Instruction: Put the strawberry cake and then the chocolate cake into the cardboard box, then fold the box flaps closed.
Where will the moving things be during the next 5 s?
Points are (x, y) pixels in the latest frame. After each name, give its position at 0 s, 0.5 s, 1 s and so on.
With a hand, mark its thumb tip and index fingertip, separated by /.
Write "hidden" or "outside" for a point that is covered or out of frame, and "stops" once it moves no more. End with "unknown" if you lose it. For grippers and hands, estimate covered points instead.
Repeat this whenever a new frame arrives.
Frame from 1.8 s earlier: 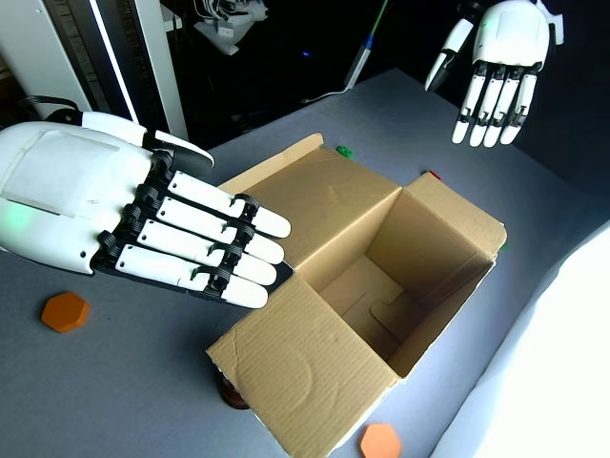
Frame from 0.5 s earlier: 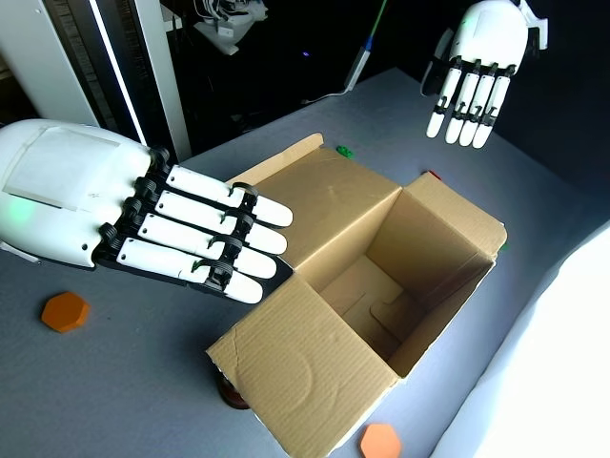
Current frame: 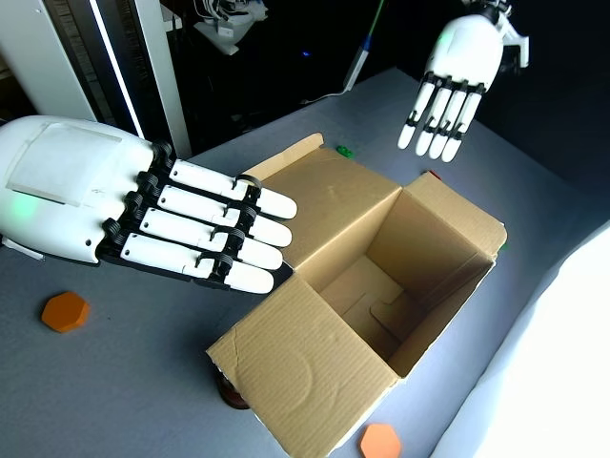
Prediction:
left robot hand: (197, 202)/(295, 209) (196, 203)/(294, 211) (196, 203)/(293, 211) (196, 203)/(294, 211) (196, 203)/(294, 211) (196, 203)/(294, 211) (196, 203)/(294, 211) (196, 203)/(294, 211) (177, 227)/(273, 244) (145, 268)/(239, 299) (113, 308)/(205, 354)
right robot hand: (423, 110)/(401, 147) (407, 138)/(392, 170) (398, 163)/(391, 192) (402, 184)/(400, 212) (408, 198)/(408, 226) (415, 203)/(415, 229) (418, 206)/(418, 229) (410, 201)/(409, 222) (412, 184)/(412, 207) (426, 162)/(429, 189) (440, 140)/(446, 170)

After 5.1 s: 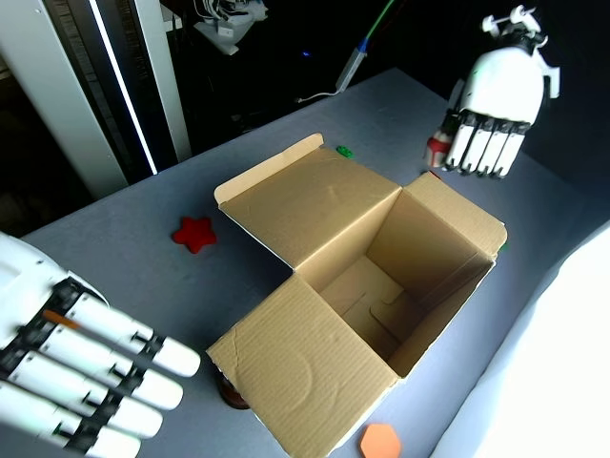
strawberry cake: (442, 151) (467, 135) (447, 148) (415, 172) (402, 203) (391, 237) (361, 292) (397, 302) (408, 302) stops
left robot hand: (107, 316)/(198, 364) (108, 326)/(195, 398) (90, 343)/(176, 424) (79, 365)/(160, 452) (75, 379)/(152, 456) (85, 374)/(166, 456) (107, 356)/(187, 456) (145, 340)/(213, 445) (191, 336)/(255, 424) (222, 341)/(271, 415) (236, 348)/(267, 404)
right robot hand: (442, 135)/(449, 166) (468, 118)/(478, 152) (448, 130)/(453, 164) (417, 155)/(411, 190) (404, 184)/(394, 225) (397, 207)/(387, 256) (383, 210)/(377, 293) (404, 202)/(422, 297) (440, 157)/(481, 240) (437, 126)/(474, 197) (418, 115)/(446, 178)

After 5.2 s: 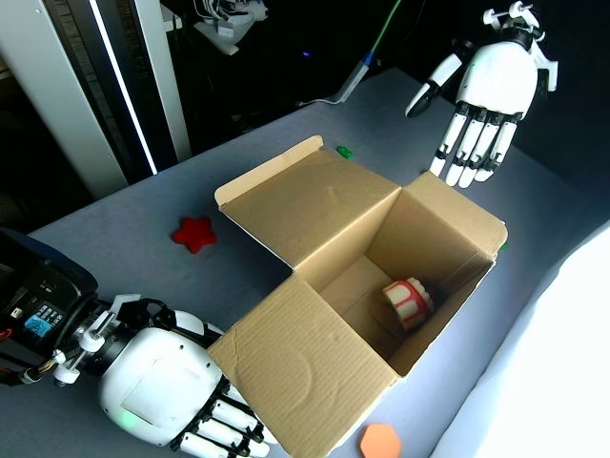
chocolate cake: hidden (215, 369) (184, 379) (162, 373) (205, 334) hidden hidden hidden hidden (374, 322) (374, 322)
left robot hand: (238, 350)/(262, 398) (220, 350)/(246, 393) (181, 356)/(211, 401) (158, 347)/(200, 400) (233, 261)/(288, 297) (323, 211)/(368, 219) (362, 236)/(421, 249) (364, 230)/(460, 253) (334, 208)/(441, 255) (270, 211)/(358, 297) (236, 254)/(304, 346)
right robot hand: (408, 115)/(433, 176) (400, 122)/(423, 178) (390, 126)/(409, 182) (382, 127)/(398, 184) (380, 130)/(397, 184) (378, 131)/(396, 184) (379, 133)/(396, 184) (380, 137)/(399, 185) (386, 144)/(413, 187) (393, 148)/(430, 189) (393, 145)/(430, 195)

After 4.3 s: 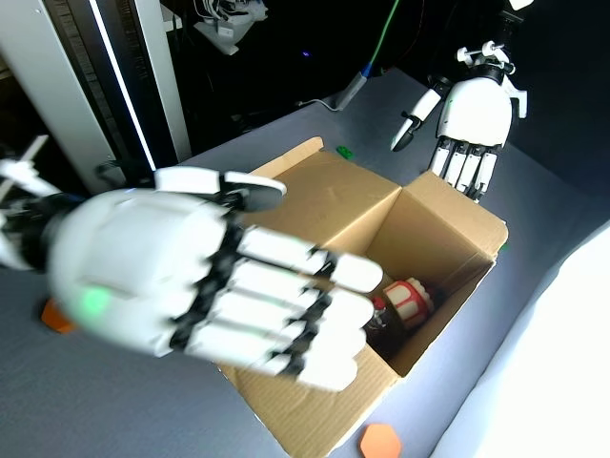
cardboard box: (360, 289) (359, 289) (358, 290) (357, 290) (359, 288) (360, 286) (367, 272) stops
left robot hand: (284, 194)/(380, 278) (250, 237)/(326, 327) (216, 280)/(271, 376) (182, 323)/(216, 425) (209, 289)/(254, 381) (236, 255)/(293, 338) (268, 211)/(342, 296) (286, 220)/(356, 291) (280, 230)/(350, 292) (244, 237)/(303, 328) (207, 243)/(255, 364)
right robot hand: (393, 150)/(430, 186) (393, 146)/(430, 192) (393, 143)/(431, 199) (393, 139)/(431, 205) (382, 147)/(415, 213) (372, 155)/(400, 222) (382, 154)/(413, 220) (421, 150)/(467, 216) (415, 150)/(452, 212) (380, 139)/(404, 192) (344, 127)/(356, 172)

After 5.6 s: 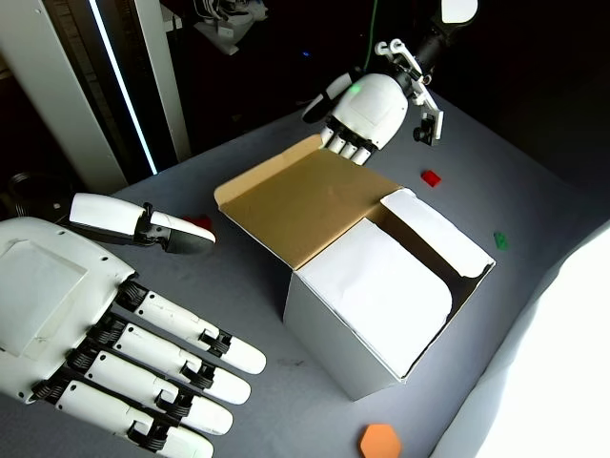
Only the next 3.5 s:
cardboard box: (367, 272) (365, 251) (389, 272) (394, 293) stops
right robot hand: (305, 120)/(316, 162) (297, 103)/(319, 148) (324, 94)/(334, 157) (345, 126)/(367, 201) (351, 165)/(376, 245) (357, 175)/(384, 257) (378, 149)/(404, 227) (400, 116)/(430, 187)

